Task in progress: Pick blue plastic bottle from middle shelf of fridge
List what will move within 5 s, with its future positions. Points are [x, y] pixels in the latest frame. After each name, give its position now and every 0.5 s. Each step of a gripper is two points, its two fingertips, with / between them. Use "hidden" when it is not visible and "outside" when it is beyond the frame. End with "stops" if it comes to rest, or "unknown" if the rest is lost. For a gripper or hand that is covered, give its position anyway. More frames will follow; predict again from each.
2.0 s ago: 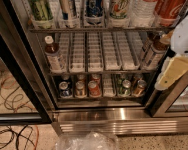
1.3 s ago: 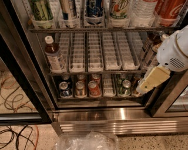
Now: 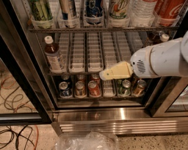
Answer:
robot gripper with yellow fingers: [101, 76]/[129, 57] [94, 64]/[127, 49] [94, 64]/[129, 52] [97, 70]/[132, 60] [100, 77]/[137, 68] [102, 83]/[141, 75] [103, 86]/[143, 79] [104, 90]/[144, 84] [105, 95]/[146, 88] [102, 97]/[142, 91] [97, 103]/[134, 95]

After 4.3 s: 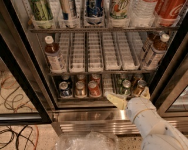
robot gripper with yellow fingers: [105, 94]/[147, 88] [98, 102]/[135, 95] [95, 105]/[130, 96] [99, 100]/[134, 94] [102, 95]/[138, 93] [108, 90]/[148, 89] [112, 84]/[155, 83] [113, 81]/[158, 81] [114, 80]/[159, 81] [119, 77]/[164, 81] [120, 76]/[166, 81]

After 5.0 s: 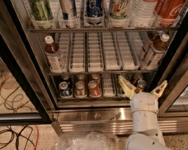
robot gripper with yellow fingers: [120, 76]/[166, 81] [120, 73]/[165, 78] [119, 70]/[162, 73] [120, 65]/[163, 70] [124, 63]/[162, 69] [128, 62]/[158, 66] [136, 61]/[150, 63] [132, 59]/[156, 64] [133, 58]/[159, 65] [136, 57]/[161, 66] [140, 57]/[163, 66]

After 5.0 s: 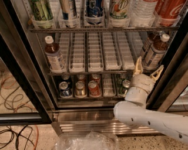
robot gripper with yellow fingers: [140, 57]/[163, 66] [141, 55]/[164, 64] [142, 53]/[165, 63] [144, 52]/[164, 62] [146, 54]/[161, 60] [143, 52]/[164, 62] [145, 51]/[163, 59] [144, 49]/[164, 57] [144, 47]/[165, 55] [145, 48]/[164, 56] [146, 49]/[164, 56]

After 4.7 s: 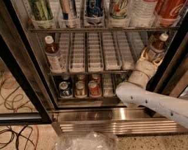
tea bottle with blue label and white cap: [155, 51] [155, 52] [154, 53] [154, 55] [154, 56] [154, 56] [157, 57] [160, 61] [161, 65] [165, 70] [169, 77]
tea bottle with blue label and white cap: [151, 44] [150, 44] [150, 45] [150, 45] [150, 45] [150, 45] [151, 46] [152, 48] [154, 50] [155, 52] [156, 54]
robot gripper with yellow fingers: [146, 48]/[164, 56] [146, 49]/[164, 56] [146, 50]/[164, 56] [147, 49]/[164, 55] [147, 48]/[165, 55] [148, 47]/[166, 55] [150, 48]/[170, 56] [153, 52]/[173, 59] [152, 57]/[174, 64] [153, 64]/[177, 69] [155, 76]/[181, 75]

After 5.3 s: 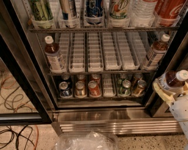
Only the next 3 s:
tea bottle with blue label and white cap: [170, 81] [167, 82] [164, 83] [158, 87] [152, 92] [147, 95] [140, 93]
robot gripper with yellow fingers: [155, 83]/[181, 77] [152, 86]/[175, 76] [149, 88]/[169, 75] [144, 93]/[158, 76] [138, 100]/[148, 81] [134, 104]/[142, 83] [128, 103]/[135, 81]

